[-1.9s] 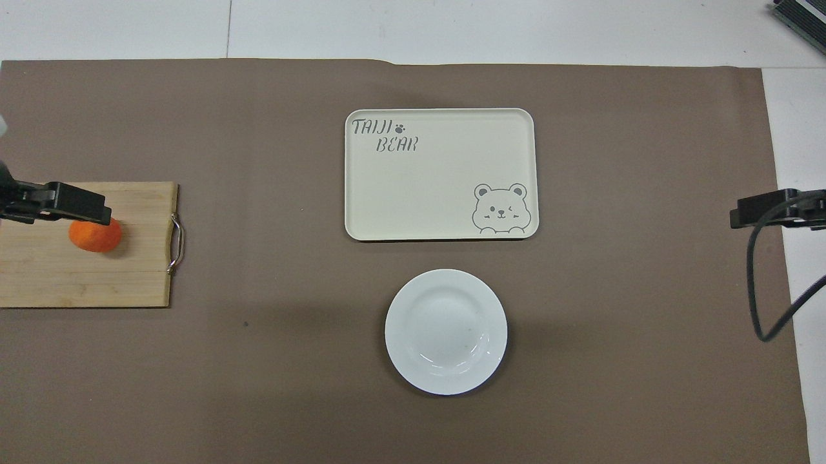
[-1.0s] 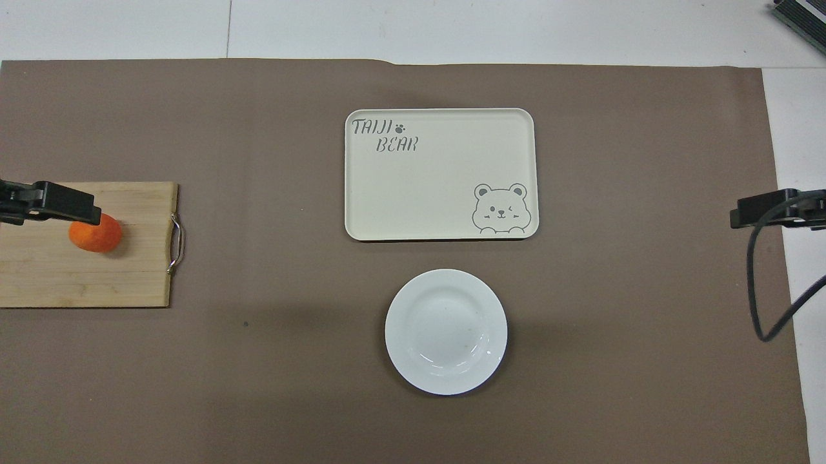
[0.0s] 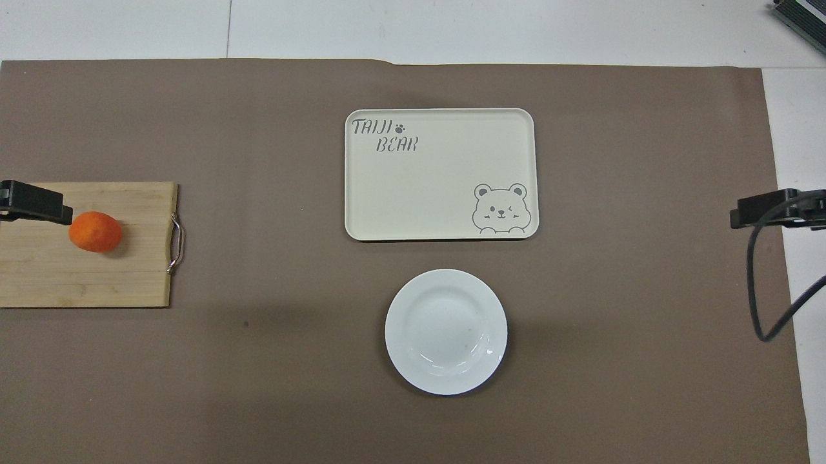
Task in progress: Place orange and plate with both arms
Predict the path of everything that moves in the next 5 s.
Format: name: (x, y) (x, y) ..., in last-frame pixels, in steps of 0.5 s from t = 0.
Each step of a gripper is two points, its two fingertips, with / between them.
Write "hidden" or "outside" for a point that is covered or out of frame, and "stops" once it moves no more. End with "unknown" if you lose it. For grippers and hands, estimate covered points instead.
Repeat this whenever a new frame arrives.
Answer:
orange: (95, 232) (95, 232) (95, 232) (95, 232) (95, 232) (96, 232) (97, 231) (85, 212) (63, 203) (66, 194) (71, 192)
robot's left gripper: (60, 214)/outside (47, 217)/outside (47, 214)/outside (78, 208)/(23, 205) (96, 216)/(47, 210) (111, 230)/(65, 223) (116, 234)/(80, 230) (107, 216)/(70, 213) (92, 206)/(50, 205) (95, 197)/(47, 196) (107, 199)/(55, 196)

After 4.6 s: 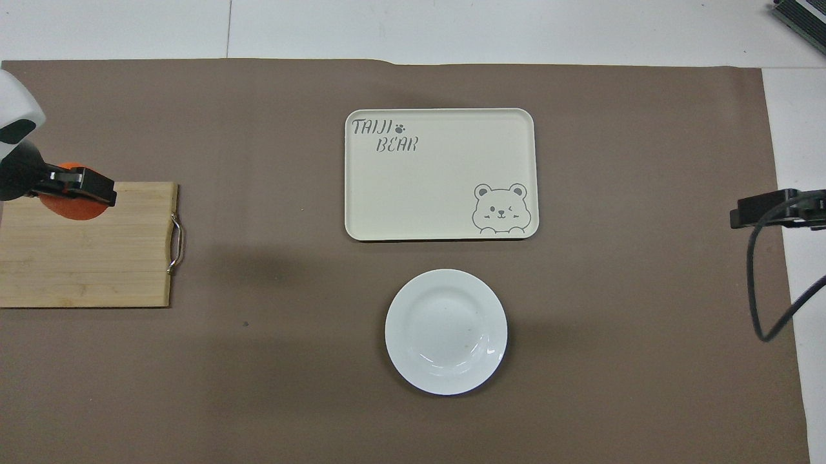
orange: (74, 191) (70, 192) (146, 207) (258, 238) hidden hidden (450, 330) stops
robot's left gripper: (104, 196)/(55, 194) (105, 199)/(52, 195) (160, 210)/(105, 208) (283, 232)/(231, 233) (379, 272)/(333, 275) (449, 304)/(409, 307) (467, 328)/(430, 330) (469, 316)/(422, 320) (425, 265)/(371, 271) (324, 220)/(264, 222) (206, 197)/(142, 192)

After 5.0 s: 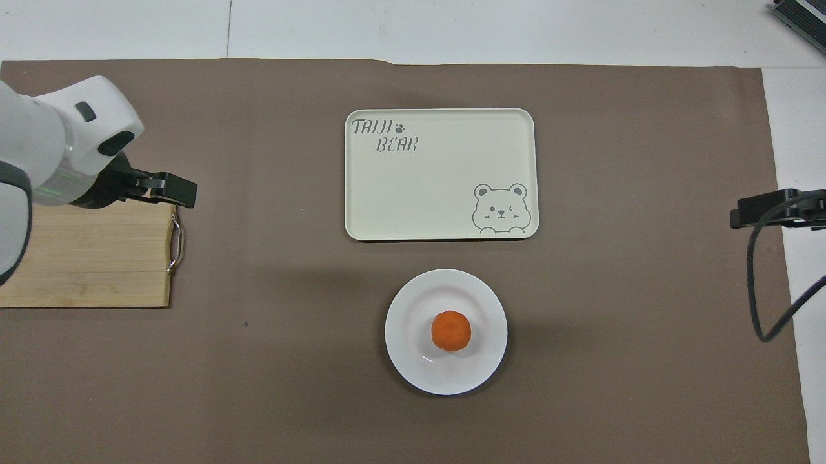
robot's left gripper: (195, 197)/(132, 192) (94, 205)/(25, 200) (63, 212)/outside stops
robot's right gripper: (812, 222)/(738, 220) (812, 222)/(738, 220) (789, 221)/(718, 224) (665, 229)/(619, 226) (576, 239)/(546, 236) (531, 267)/(513, 268) (517, 293)/(502, 296) (506, 311)/(491, 314) (504, 319)/(488, 322) (494, 322)/(477, 325) (482, 325)/(480, 325)

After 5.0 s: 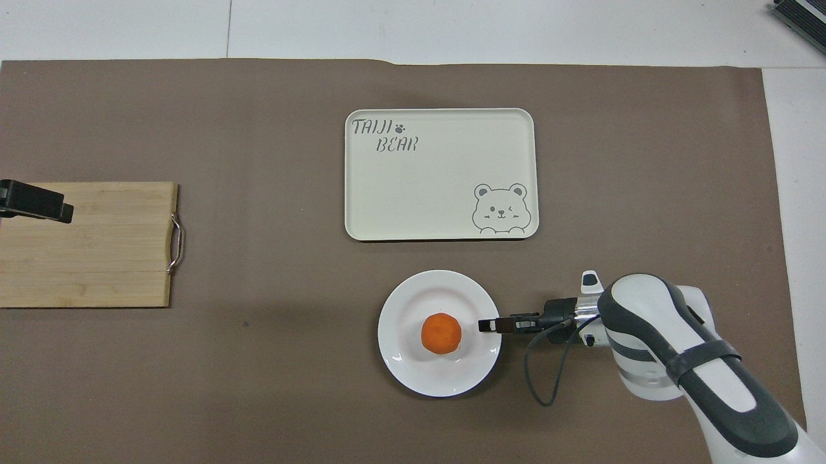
orange: (441, 333) (436, 326) (451, 285) (443, 219) (429, 161) (428, 162) (429, 171) (431, 175) stops
white plate: (440, 333) (438, 328) (447, 284) (441, 220) (433, 166) (432, 166) (431, 173) (432, 178) stops
robot's right gripper: (483, 325)/(480, 325) (480, 321)/(480, 321) (492, 280)/(491, 280) (485, 219)/(485, 219) (480, 171)/(479, 170) (476, 169)/(475, 169) (475, 175)/(474, 175) (477, 179)/(473, 177) (504, 177)/(481, 172) (563, 158)/(525, 161) (643, 151)/(591, 152)

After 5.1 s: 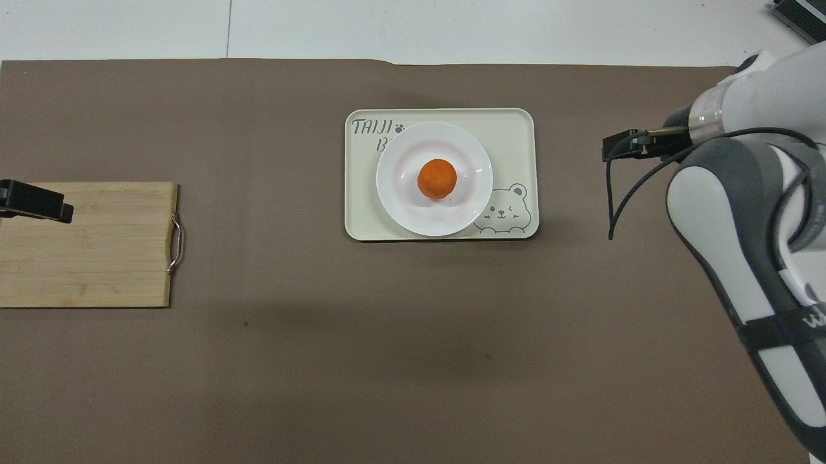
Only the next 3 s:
robot's right gripper: (665, 154)/(611, 155) (746, 179)/(681, 180) (795, 203)/(723, 204) (790, 209)/(719, 213) (787, 223)/(717, 225) (794, 211)/(723, 213) (793, 210)/(722, 212)

